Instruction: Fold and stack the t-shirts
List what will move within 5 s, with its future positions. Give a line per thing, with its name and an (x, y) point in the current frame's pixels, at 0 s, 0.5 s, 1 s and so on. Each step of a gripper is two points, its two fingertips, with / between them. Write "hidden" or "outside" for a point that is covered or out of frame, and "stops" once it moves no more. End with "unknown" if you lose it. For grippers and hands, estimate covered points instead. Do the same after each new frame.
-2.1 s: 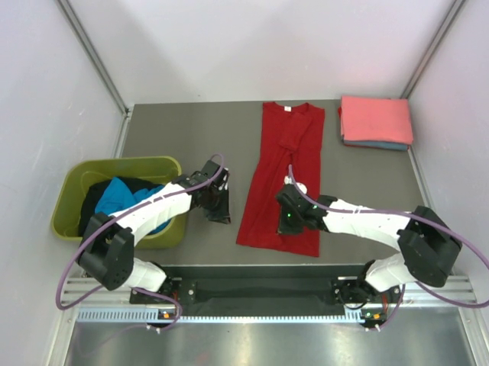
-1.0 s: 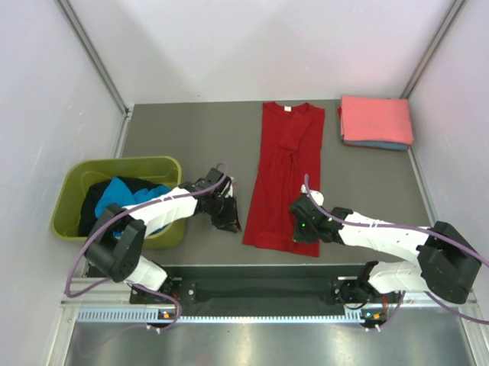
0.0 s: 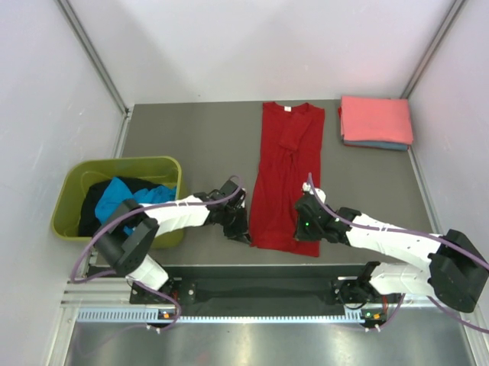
robot's left gripper: (251, 242)/(251, 242) (252, 246)/(252, 246) (252, 249)/(253, 249) (255, 235)/(258, 235) (247, 237)/(252, 236) (245, 240)/(252, 240) (248, 243)/(255, 242) (254, 246)/(254, 246) (257, 249)/(257, 249) (258, 252)/(258, 252) (269, 222)/(269, 222)
robot's right gripper: (295, 235)/(296, 235) (298, 237)/(298, 237) (301, 239)/(304, 239) (288, 238)/(290, 238) (293, 249)/(295, 250) (312, 238)/(319, 240) (314, 248)/(322, 250) (314, 248)/(323, 251) (318, 252)/(322, 254) (321, 250)/(321, 250) (313, 229)/(313, 229)

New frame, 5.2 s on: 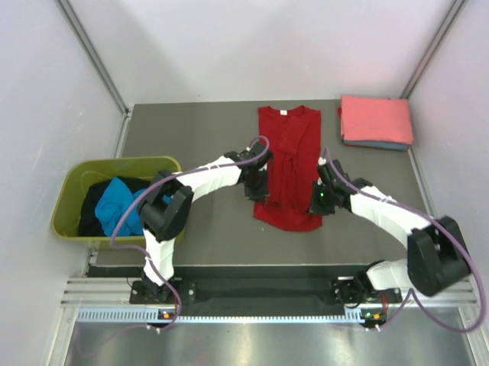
dark red t-shirt: (289, 168) (288, 157) (289, 152) stops
robot's left gripper: (265, 203)/(265, 203) (265, 166)/(265, 166) (266, 149)/(266, 149) (267, 145)/(267, 145) (264, 139)/(264, 139) (265, 141)/(265, 141) (249, 139)/(256, 137) (255, 170)/(261, 169) (258, 174)/(258, 174) (258, 183)/(258, 183) (255, 185)/(256, 185)
robot's right gripper: (309, 212)/(309, 212) (303, 171)/(304, 171) (311, 153)/(311, 153) (315, 151)/(316, 152) (316, 145)/(317, 146) (315, 142)/(317, 143) (319, 150)/(329, 153) (315, 175)/(325, 177) (316, 184)/(319, 184) (321, 190)/(321, 190) (322, 193)/(328, 195)

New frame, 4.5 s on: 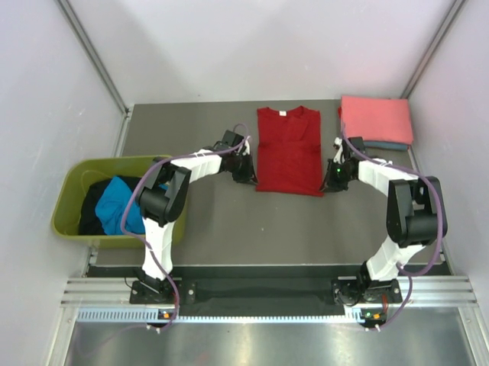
robot's left gripper: (258, 184)/(258, 184) (254, 184)/(256, 184) (265, 153)/(266, 153) (258, 149)/(259, 148) (254, 152)/(255, 152) (276, 181)/(277, 181) (265, 198)/(266, 198) (259, 192)/(260, 192) (251, 195)/(255, 195) (254, 193)/(261, 192) (256, 195)/(261, 194)
robot's right gripper: (321, 190)/(322, 190) (323, 192)/(329, 194) (321, 156)/(322, 156) (317, 149)/(318, 150) (322, 144)/(324, 145) (293, 176)/(295, 176) (297, 188)/(300, 189) (317, 187)/(319, 188) (321, 194)/(327, 195) (324, 189)/(332, 192) (322, 194)/(329, 196)

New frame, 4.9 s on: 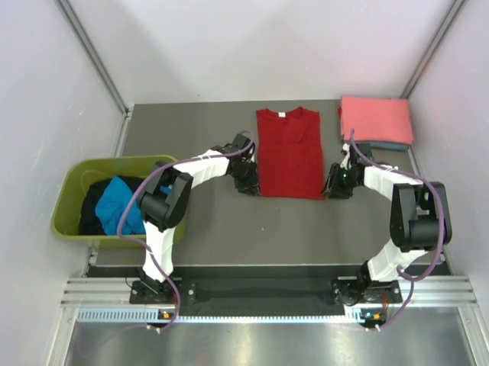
dark red t-shirt: (290, 154) (290, 154) (290, 155) (293, 163) (297, 174) (298, 167) (299, 161) (297, 153) (298, 148) stops
robot's left gripper: (255, 195)/(261, 194) (258, 195)/(261, 194) (260, 195)/(260, 195) (262, 203)/(262, 203) (259, 212)/(259, 212) (263, 201)/(263, 201) (263, 147)/(263, 147) (262, 124)/(262, 124) (269, 128)/(269, 128) (267, 122)/(267, 122) (258, 121)/(262, 120)
robot's right gripper: (322, 194)/(329, 197) (321, 193)/(327, 196) (323, 196)/(324, 196) (331, 210)/(332, 210) (336, 216)/(336, 216) (344, 206)/(344, 207) (338, 151)/(338, 151) (325, 131)/(325, 131) (330, 125)/(330, 125) (328, 122)/(328, 122) (328, 117)/(332, 121)

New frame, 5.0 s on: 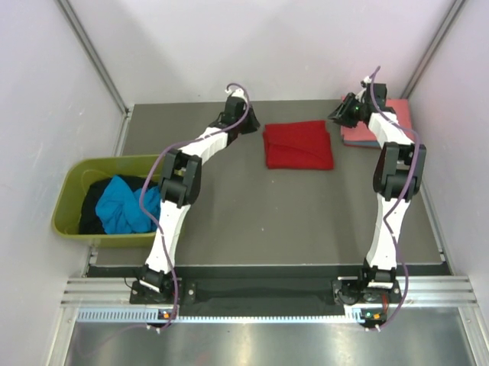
dark red t-shirt: (299, 146) (299, 146) (299, 146) (298, 154) (297, 168) (296, 177) stops
robot's left gripper: (255, 125)/(259, 124) (261, 140)/(266, 140) (268, 159)/(274, 159) (270, 167)/(270, 167) (264, 194)/(264, 194) (258, 191)/(262, 191) (260, 197)/(267, 197) (263, 199)/(263, 199) (263, 200)/(263, 200) (260, 200)/(261, 200) (261, 188)/(264, 188)
robot's right gripper: (329, 118)/(333, 122) (329, 138)/(335, 141) (329, 152)/(336, 155) (328, 168)/(328, 168) (331, 204)/(333, 205) (324, 165)/(333, 167) (272, 147)/(282, 144) (269, 150)/(272, 148) (274, 145)/(274, 145) (276, 141)/(280, 141) (310, 145)/(321, 146)

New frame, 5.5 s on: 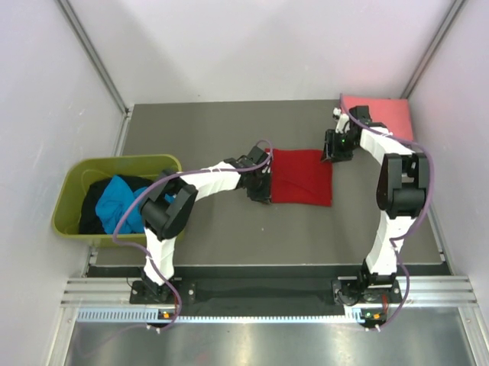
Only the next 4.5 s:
dark red t-shirt: (296, 177) (298, 175) (300, 173) (300, 173) (300, 173) (312, 159) (335, 134) (355, 119) (367, 115) (370, 116)
robot's left gripper: (268, 202)/(271, 202) (267, 202)/(270, 202) (264, 200)/(267, 200) (267, 185)/(270, 185) (251, 185)/(254, 186) (248, 184)/(252, 185) (247, 184)/(251, 185) (247, 184)/(251, 185) (245, 186)/(249, 187) (244, 189)/(248, 191)
robot's right gripper: (321, 161)/(331, 162) (329, 160)/(329, 160) (327, 156)/(336, 157) (323, 162)/(338, 164) (322, 169)/(325, 169) (332, 143)/(332, 143) (346, 113)/(346, 113) (374, 101)/(375, 100) (388, 100)/(389, 100) (392, 101)/(392, 101)

